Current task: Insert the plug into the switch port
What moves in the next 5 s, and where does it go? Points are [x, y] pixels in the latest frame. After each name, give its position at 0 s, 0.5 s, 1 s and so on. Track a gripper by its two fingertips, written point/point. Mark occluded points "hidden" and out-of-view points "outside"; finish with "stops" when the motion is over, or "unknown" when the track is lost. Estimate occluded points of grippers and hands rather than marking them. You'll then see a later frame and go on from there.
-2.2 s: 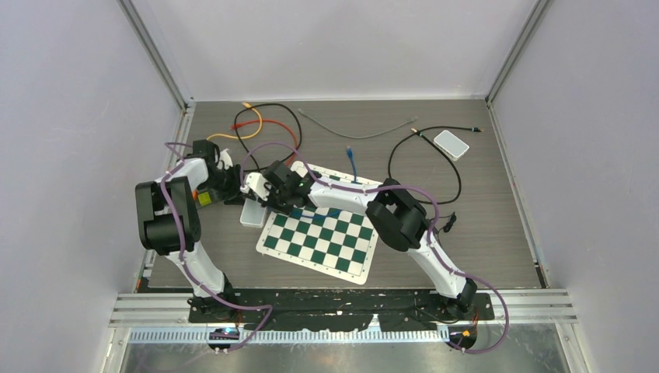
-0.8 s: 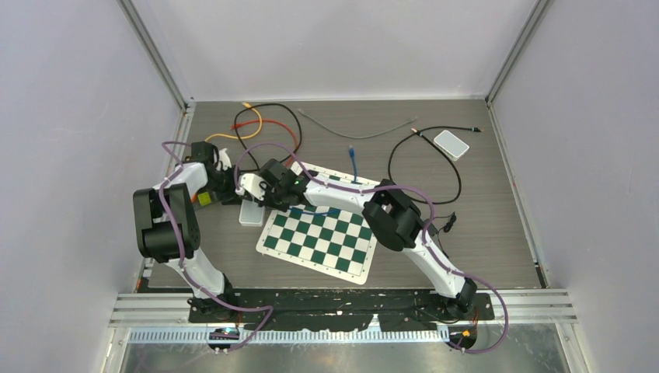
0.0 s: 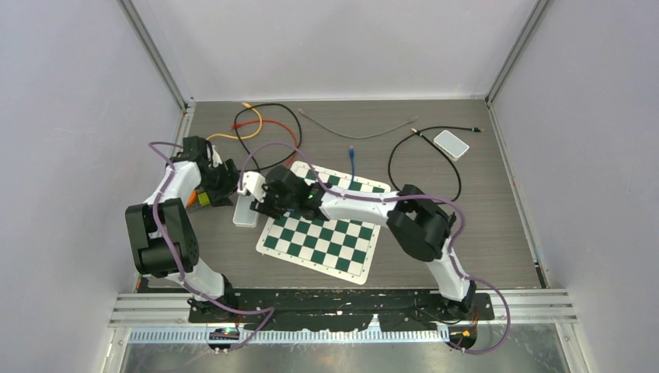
black ethernet cable: [430, 163] [430, 163] [430, 163] [430, 163] [430, 163] [430, 163] [430, 158] [435, 128] [431, 115] [402, 143] [384, 154]
robot's left gripper: [233, 203]/[248, 193] [249, 196]/[277, 193] [243, 209]/[271, 207] [254, 213]/[282, 215] [254, 213]/[282, 216] [256, 214]/[283, 217] [259, 214]/[286, 217] [260, 213]/[286, 218] [262, 193]/[288, 197] [289, 141]/[311, 147] [303, 127]/[322, 136]
robot's right gripper: [264, 209]/[268, 195] [316, 203]/[328, 195] [389, 173]/[403, 171] [433, 156]/[446, 157] [408, 131]/[420, 137] [401, 133]/[409, 142] [405, 134]/[407, 136] [411, 108]/[412, 108] [408, 114]/[408, 114] [388, 172]/[388, 171] [380, 192]/[380, 191]

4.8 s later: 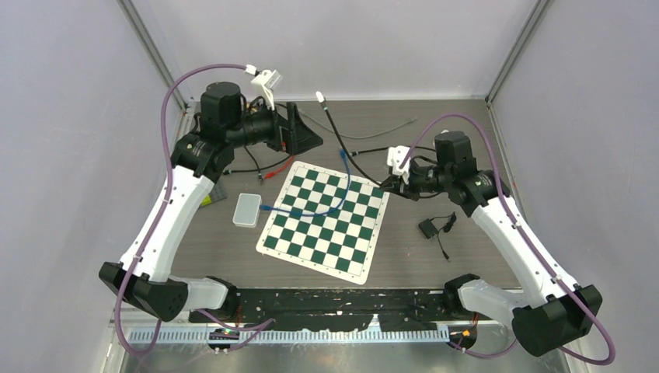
black ethernet cable: [385, 154] [383, 154] [382, 154] [383, 153] [383, 153] [383, 154] [383, 151] [403, 122] [383, 163] [374, 183] [375, 181]
robot's left gripper: [302, 131]/[322, 139] [289, 114]/[305, 117] [286, 119]/[299, 114] [289, 134]/[298, 128] [288, 132]/[293, 126] [288, 130]/[292, 126] [291, 129]/[292, 129] [294, 110]/[294, 110] [295, 154]/[296, 153] [295, 162]/[296, 162] [295, 164]/[295, 164]
robot's right gripper: [381, 186]/[381, 185] [383, 190]/[383, 189] [382, 185]/[382, 184] [384, 184]/[384, 183] [386, 184]/[386, 183] [386, 183]/[386, 182] [387, 182]/[387, 181] [406, 127]/[406, 126] [388, 182]/[394, 161] [327, 179]/[335, 165] [304, 182]/[307, 176]

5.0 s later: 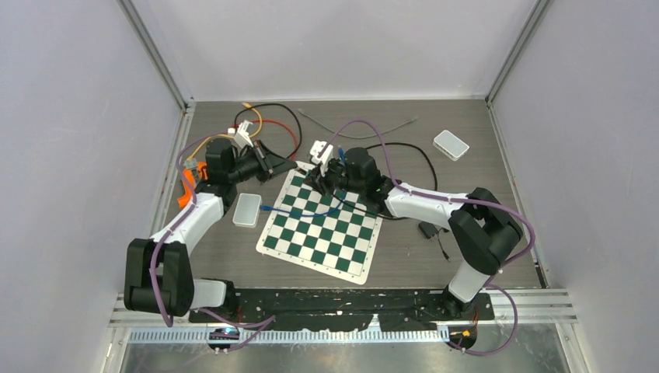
black ethernet cable: [375, 181] [375, 181] [374, 181] [373, 181] [371, 182] [359, 191] [354, 195] stops
robot's left gripper: [295, 164]/[295, 164] [294, 164]/[294, 164] [293, 166]/[293, 166] [293, 170]/[293, 169] [269, 173]/[279, 165] [226, 194]/[239, 182] [224, 205]/[235, 195] [229, 212]/[238, 202] [231, 211]/[239, 203] [233, 217]/[240, 211] [231, 222]/[239, 215]
robot's right gripper: [304, 181]/[307, 175] [302, 178]/[305, 173] [301, 180]/[304, 175] [301, 178]/[302, 176] [300, 178]/[301, 176] [280, 202]/[281, 200] [274, 219]/[274, 217] [271, 216]/[271, 215] [270, 217]/[271, 215] [269, 220]/[270, 218] [267, 222]/[267, 221]

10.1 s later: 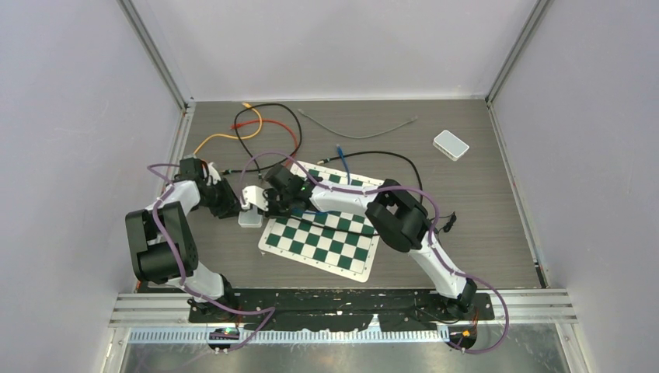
white network switch: [251, 211] [244, 205] [241, 190] [246, 185] [250, 181] [252, 183] [244, 189] [245, 206] [247, 218] stops
robot's left gripper: [242, 213]/[247, 210] [233, 209]/[243, 200] [219, 199]/[238, 185] [225, 194]/[243, 181] [237, 184]/[245, 177] [244, 185]/[247, 182] [229, 191]/[240, 182] [191, 196]/[211, 179] [199, 201]/[218, 185] [223, 190]/[245, 183] [242, 147]/[262, 146]
robot's right gripper: [269, 217]/[269, 215] [265, 211]/[265, 209] [262, 196]/[262, 194] [264, 192]/[265, 190] [266, 195]/[266, 193] [271, 198]/[271, 196] [266, 200]/[266, 198] [266, 214]/[266, 212] [267, 228]/[269, 217] [281, 184]/[290, 170] [332, 193]/[345, 179]

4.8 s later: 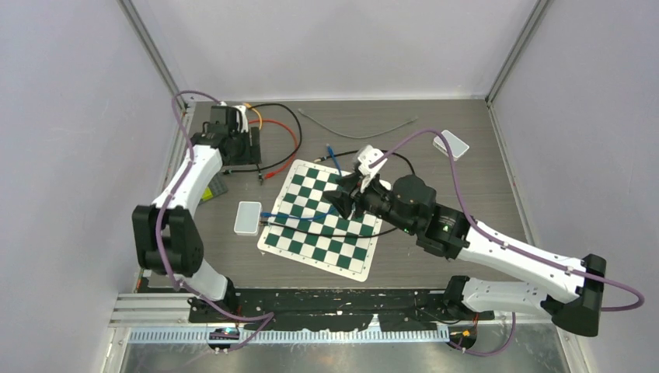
yellow ethernet cable: [230, 132] [230, 132] [230, 132] [230, 132] [218, 120] [203, 104] [233, 120] [301, 162] [337, 201] [349, 213] [356, 175]
robot's left gripper: [240, 162]/[260, 160] [234, 120]/[253, 112] [224, 130]/[232, 116] [225, 140]/[230, 128] [227, 143]/[229, 137] [213, 115]/[213, 114] [215, 86]/[216, 85] [292, 150]/[293, 150] [332, 205]/[333, 205] [339, 212]/[340, 213] [322, 196]/[338, 209]
robot's right gripper: [323, 192]/[335, 180] [342, 192]/[355, 179] [345, 188]/[358, 174] [345, 183]/[359, 169] [345, 178]/[359, 164] [341, 182]/[354, 169] [345, 183]/[360, 169] [369, 167]/[390, 156] [345, 172]/[365, 166] [337, 183]/[351, 182] [359, 171]/[359, 171]

